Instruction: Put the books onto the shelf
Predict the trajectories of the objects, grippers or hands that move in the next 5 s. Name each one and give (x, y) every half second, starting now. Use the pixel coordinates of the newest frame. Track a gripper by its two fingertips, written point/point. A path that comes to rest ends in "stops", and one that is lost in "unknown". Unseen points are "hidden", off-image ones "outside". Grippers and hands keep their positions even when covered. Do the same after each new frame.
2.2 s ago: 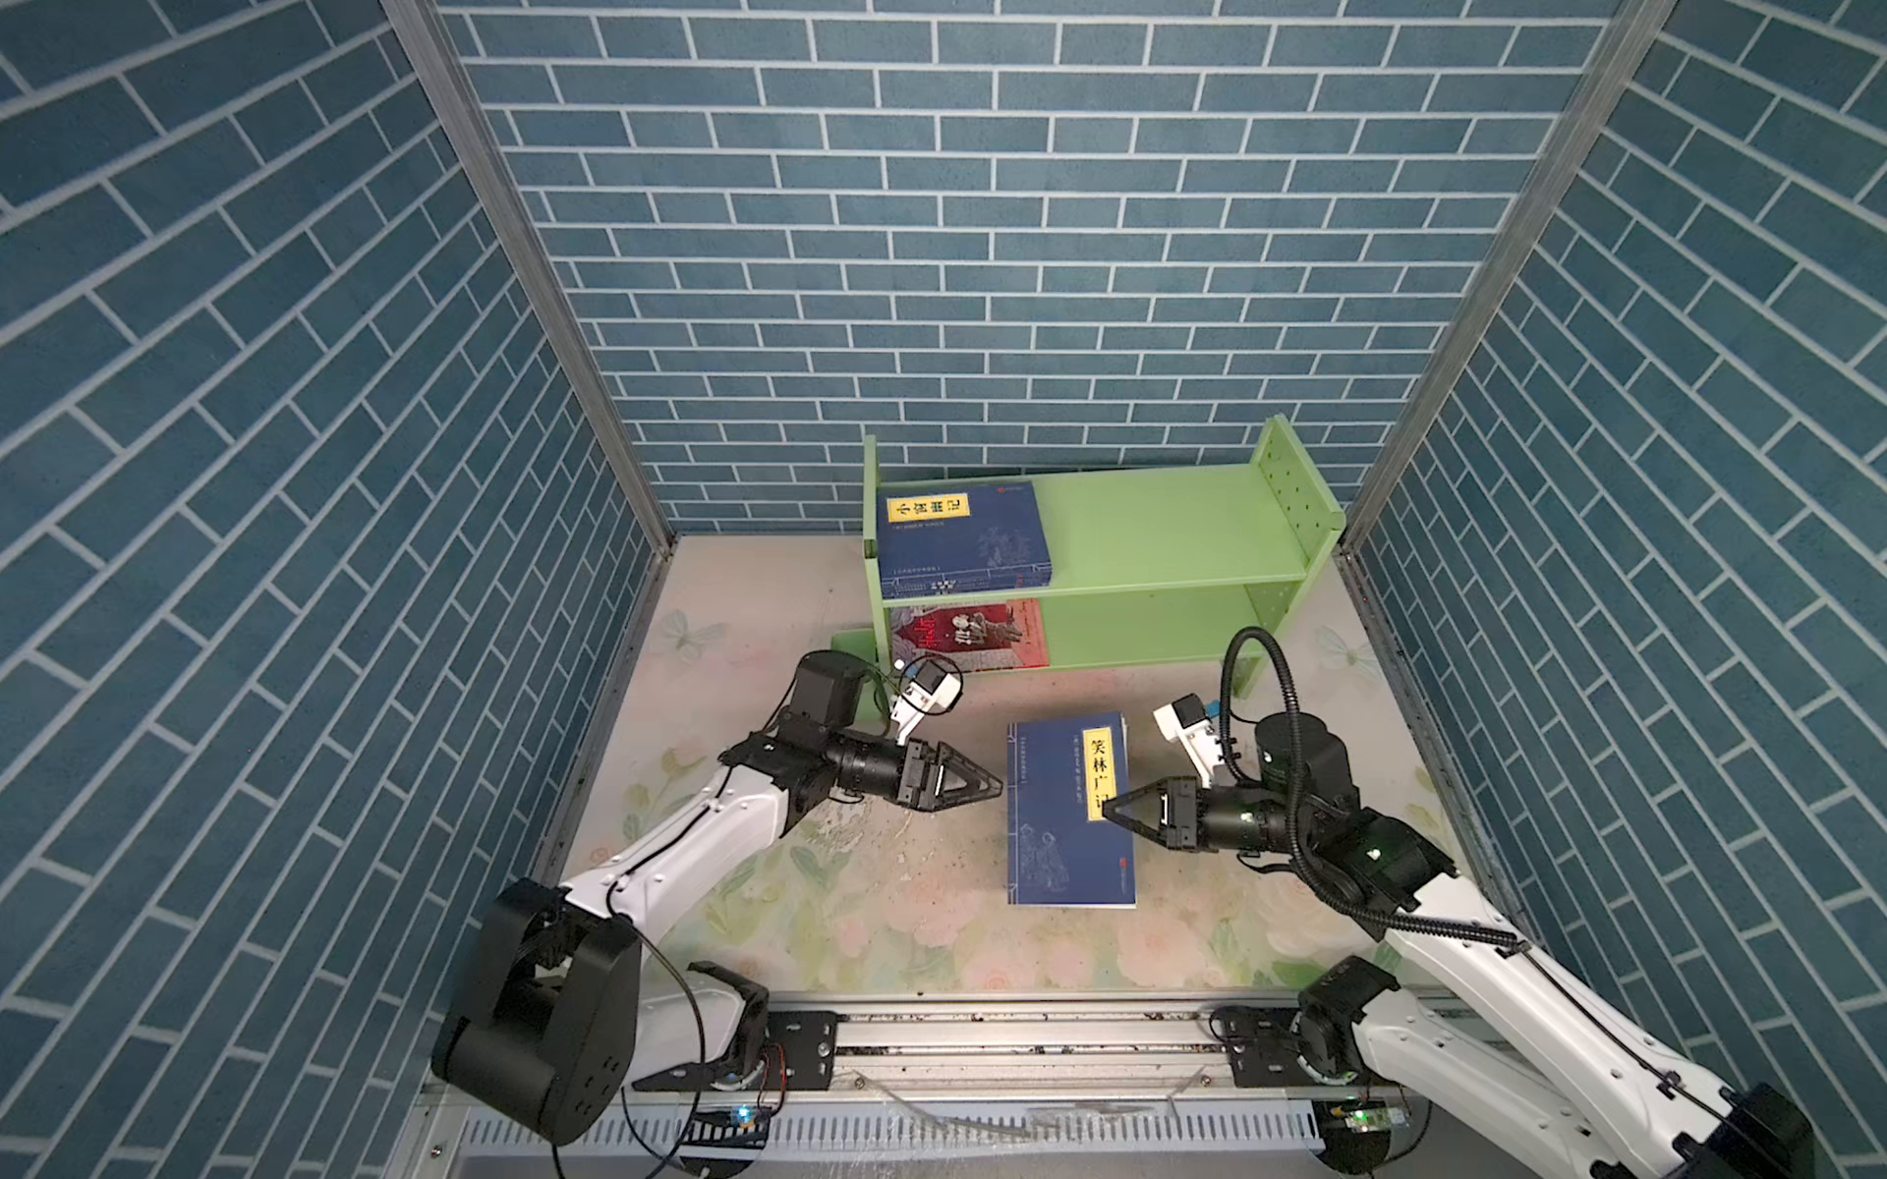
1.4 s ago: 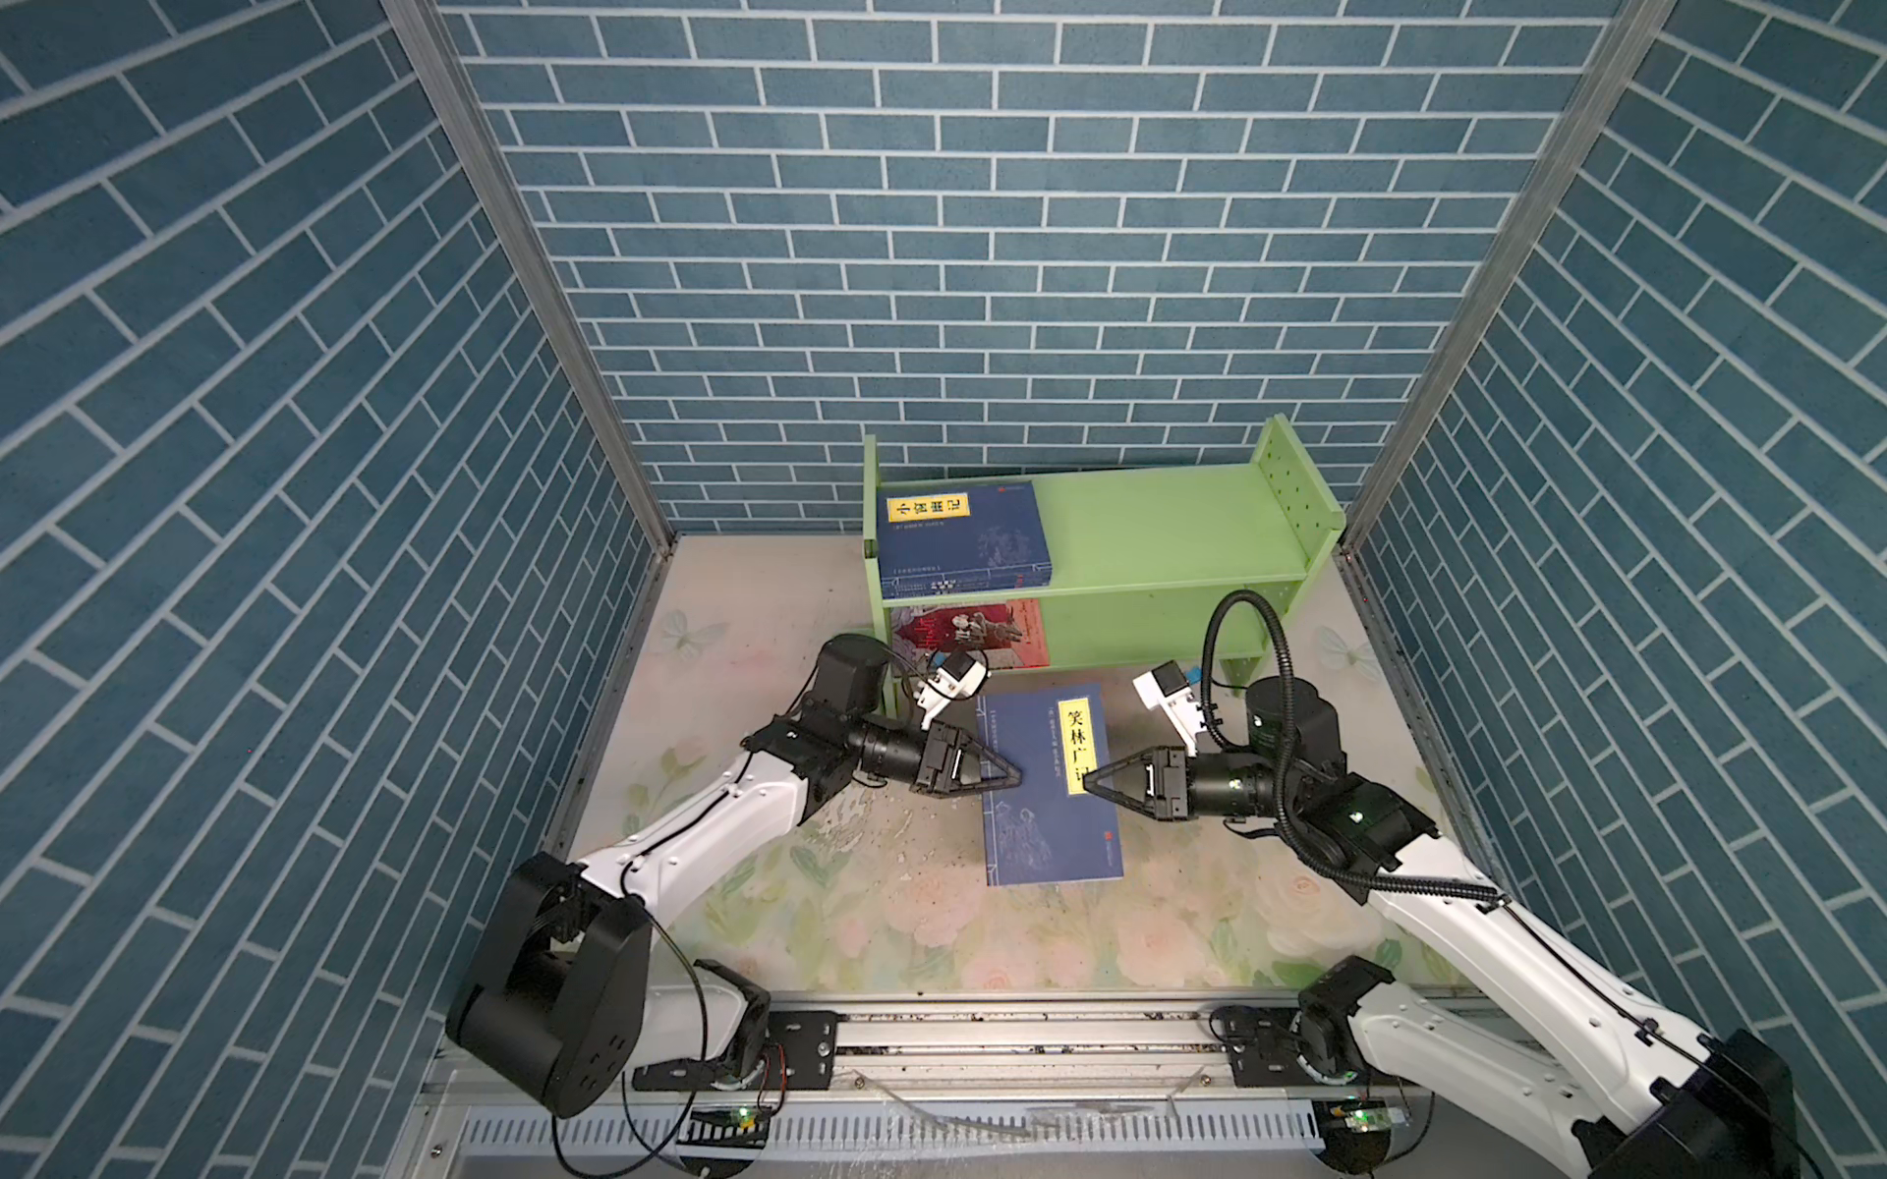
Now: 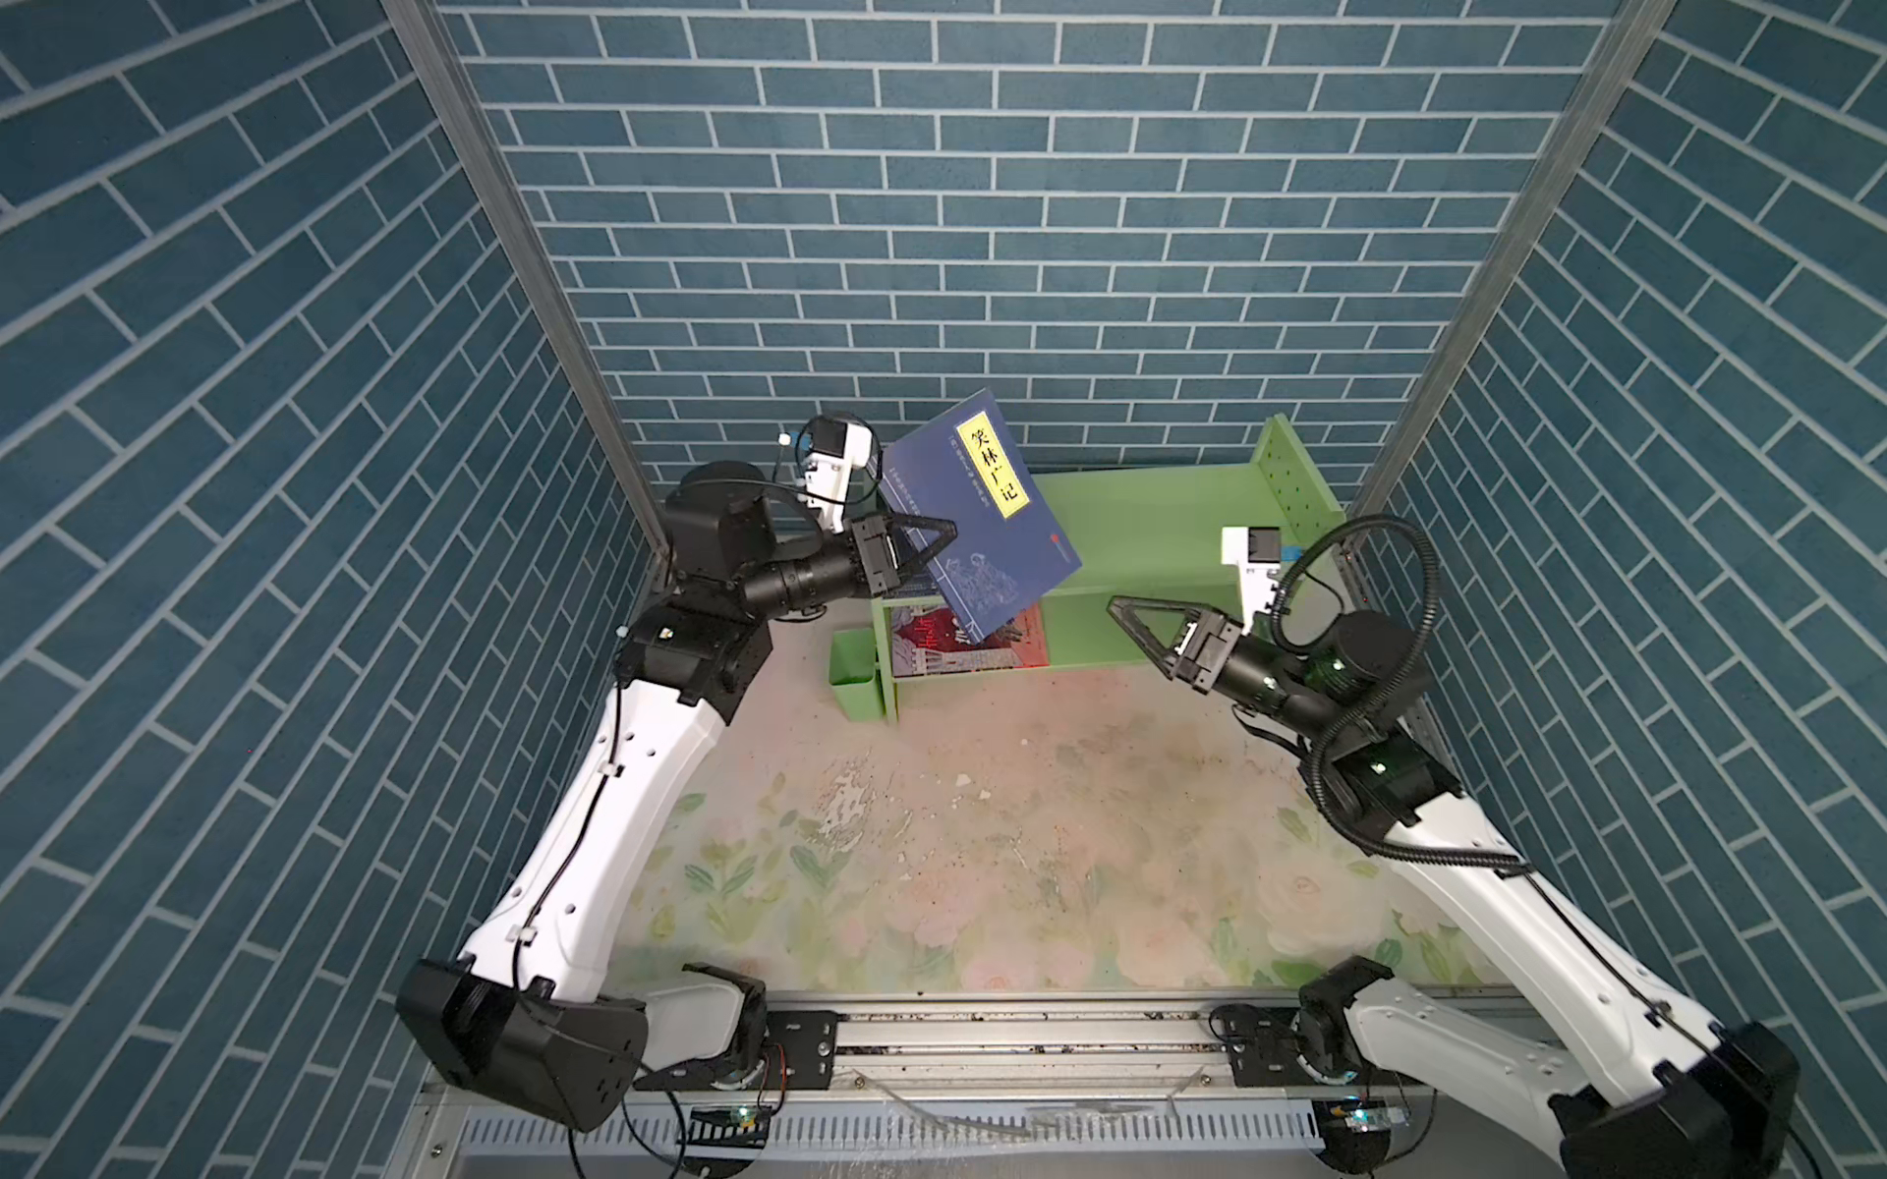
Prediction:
blue book with yellow label: (979, 516) (979, 496) (984, 516) (1014, 548) (1058, 621) (1054, 631) (1035, 590) (1022, 560) (1017, 543) (1014, 521) (1005, 510)
robot's left gripper: (948, 529)/(952, 528) (951, 504)/(952, 501) (951, 526)/(952, 521) (910, 595)/(922, 590) (924, 624)/(927, 625) (978, 657)/(976, 661) (973, 627)/(974, 627) (963, 605)/(964, 605) (962, 596)/(963, 597) (857, 587)/(872, 586) (852, 570)/(865, 572)
robot's right gripper: (1113, 602)/(1120, 604) (1036, 585)/(1038, 585) (1008, 555)/(1008, 556) (1078, 578)/(1078, 578) (1114, 657)/(1113, 656) (1112, 663)/(1111, 663) (1111, 635)/(1106, 632) (1103, 611)/(1100, 612) (1090, 588)/(1089, 589) (1104, 540)/(1103, 541) (1073, 523)/(1073, 526)

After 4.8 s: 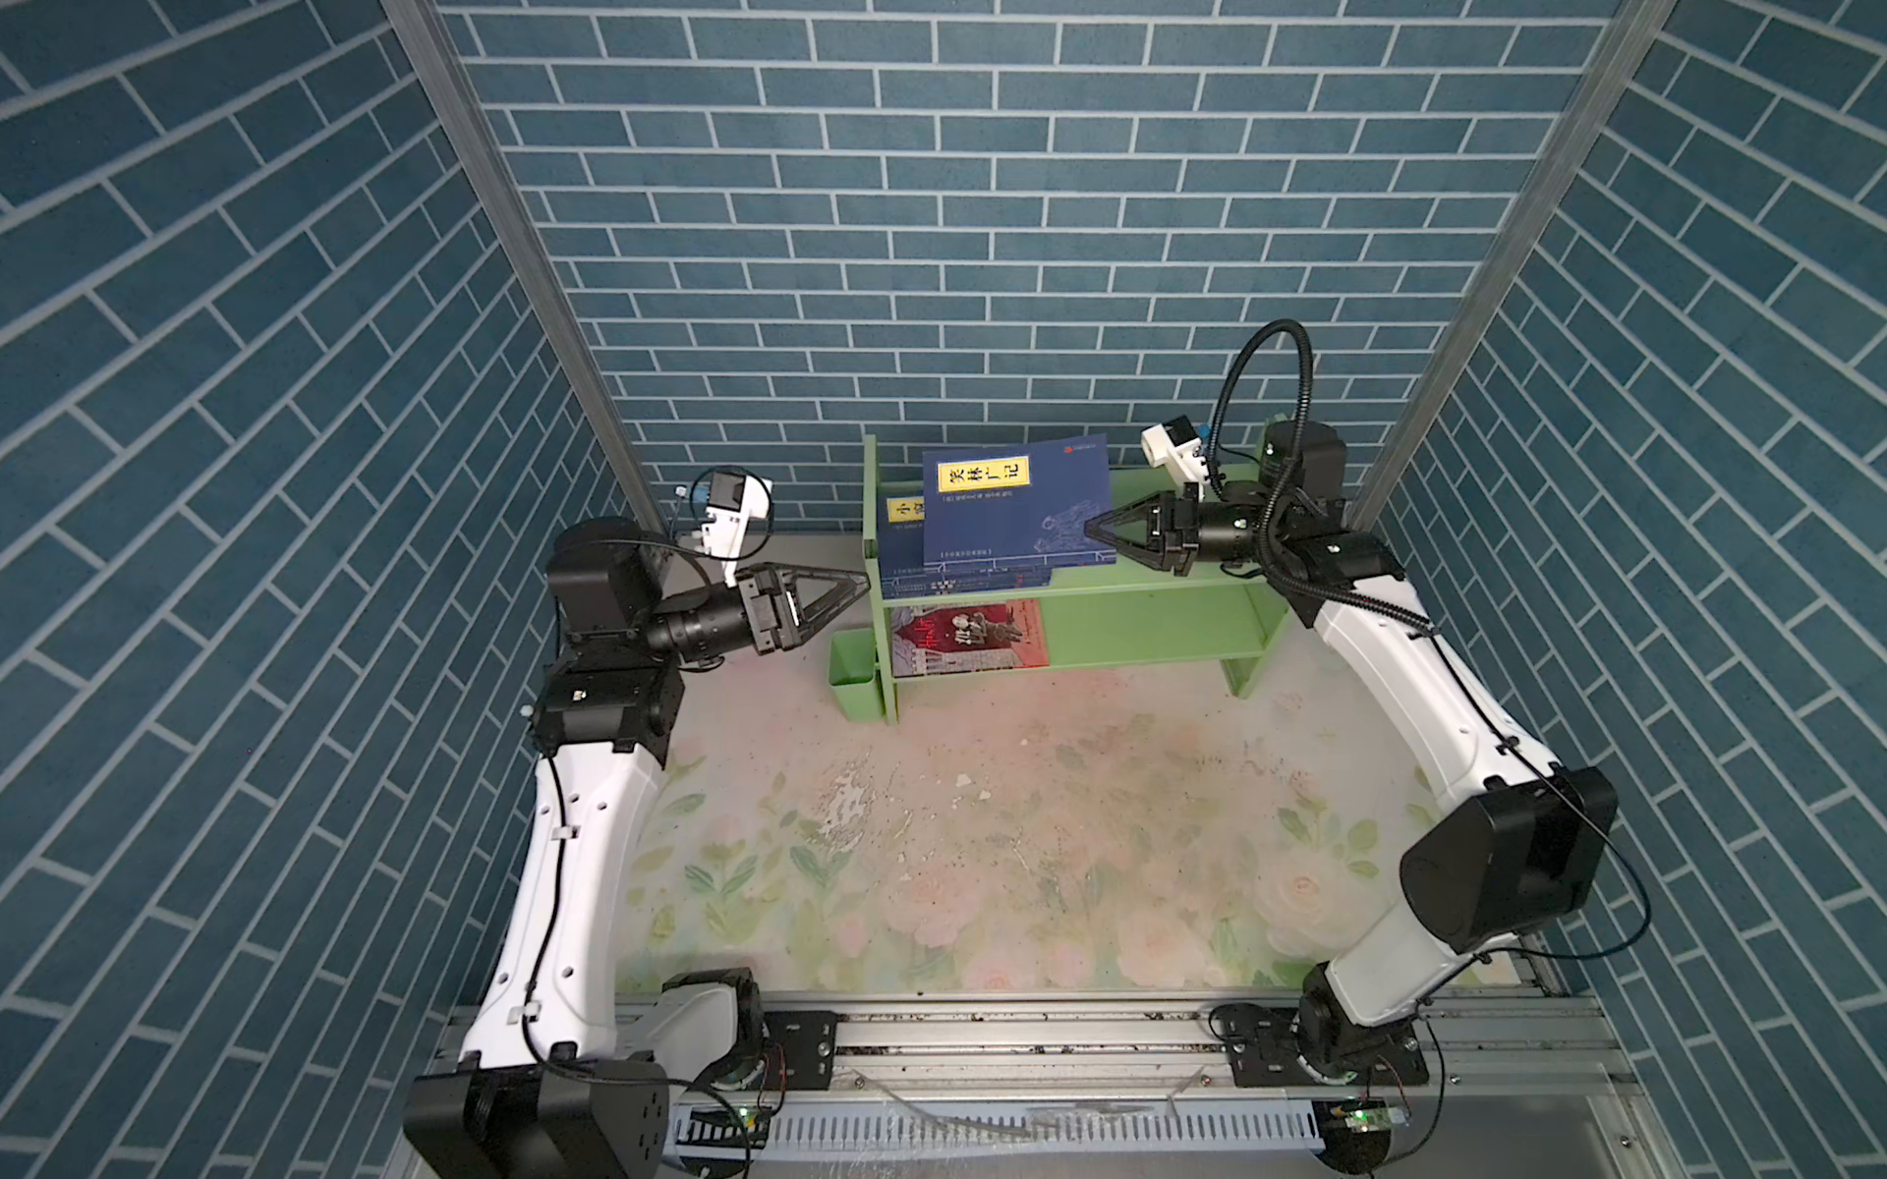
blue book with yellow label: (1017, 507) (986, 515) (971, 522) stops
robot's right gripper: (1085, 529)/(1085, 531) (1054, 520)/(1054, 523) (1034, 537)/(1035, 540) (1035, 539)/(1036, 543) (1033, 533)/(1035, 536) (1029, 535)/(1031, 538) (1027, 537)/(1029, 540) (1023, 523)/(1038, 538) (1036, 523)/(1058, 535) stops

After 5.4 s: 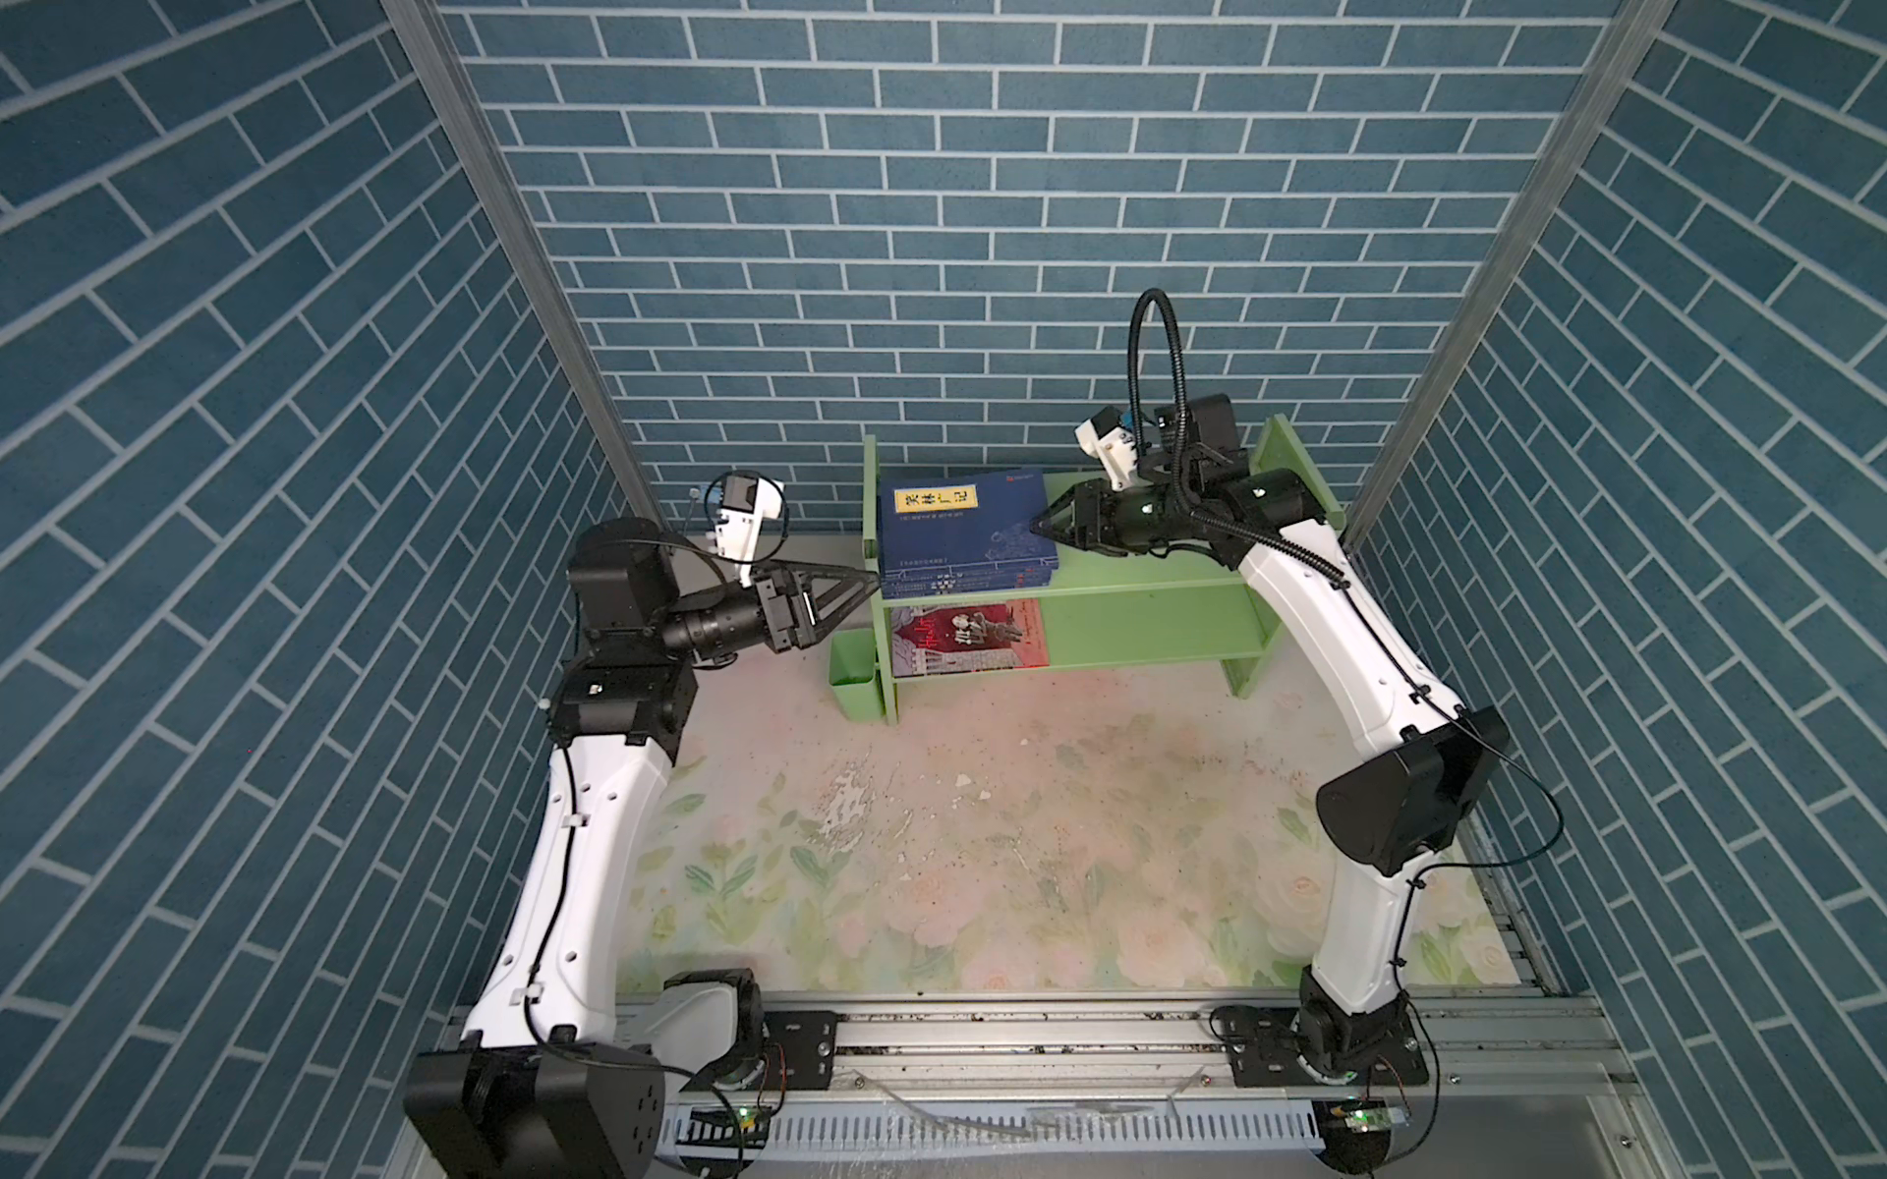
robot's left gripper: (856, 573)/(876, 579) (856, 573)/(877, 579) (856, 572)/(877, 579) (816, 597)/(865, 606) (748, 669)/(814, 663) (720, 697)/(789, 685) (743, 709)/(807, 700) (769, 682)/(829, 686) (747, 714)/(811, 710) stops
robot's right gripper: (1030, 527)/(1050, 531) (1028, 527)/(1047, 532) (1023, 521)/(1046, 525) (1080, 544)/(1121, 541) (1148, 669)/(1217, 653) (1170, 722)/(1243, 711) (1179, 728)/(1253, 721) (1241, 688)/(1317, 698) (1252, 711)/(1324, 728) (1261, 714)/(1335, 728) (1273, 716)/(1349, 732)

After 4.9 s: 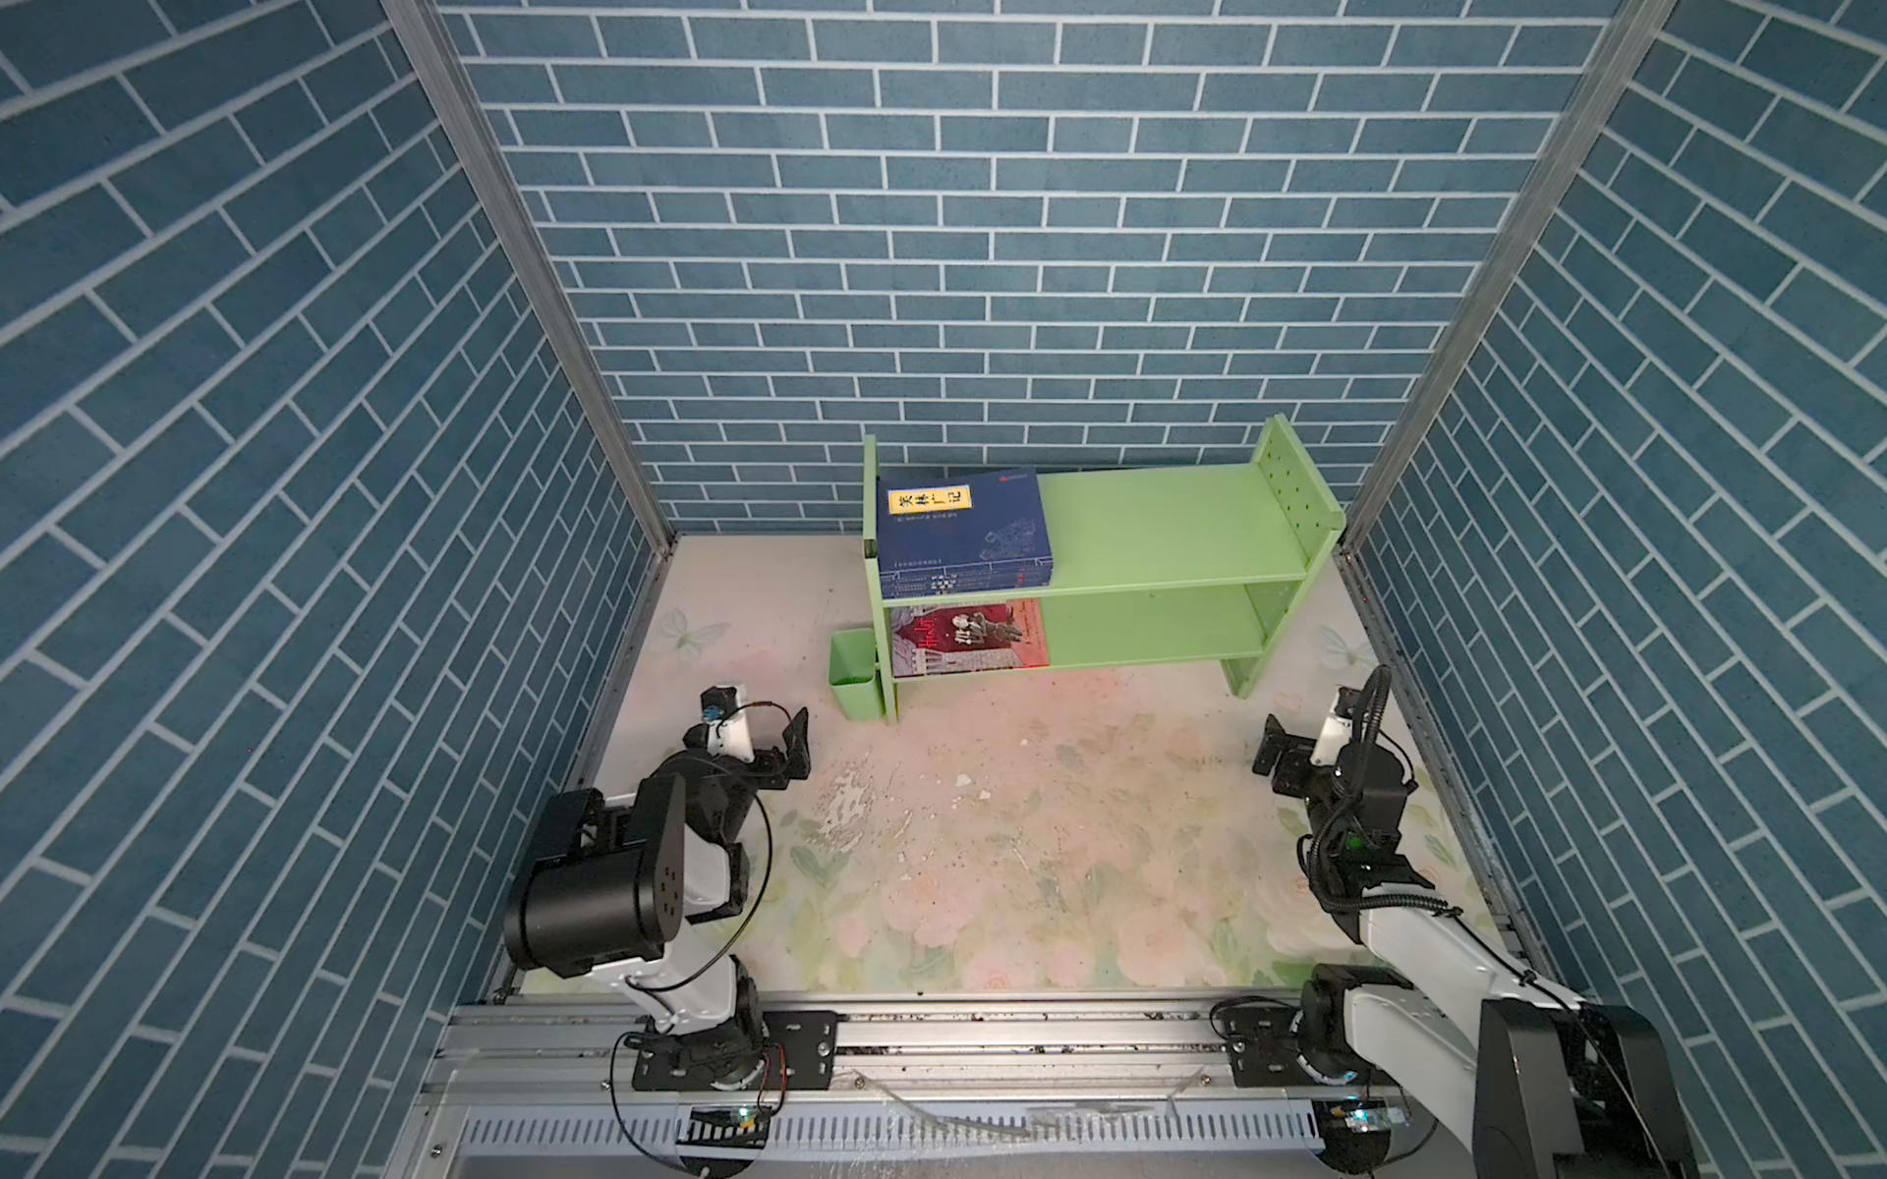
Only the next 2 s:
robot's right gripper: (1272, 720)/(1349, 736) (1265, 707)/(1340, 720) (1251, 702)/(1322, 711) (1256, 685)/(1327, 694) (1255, 686)/(1326, 694)

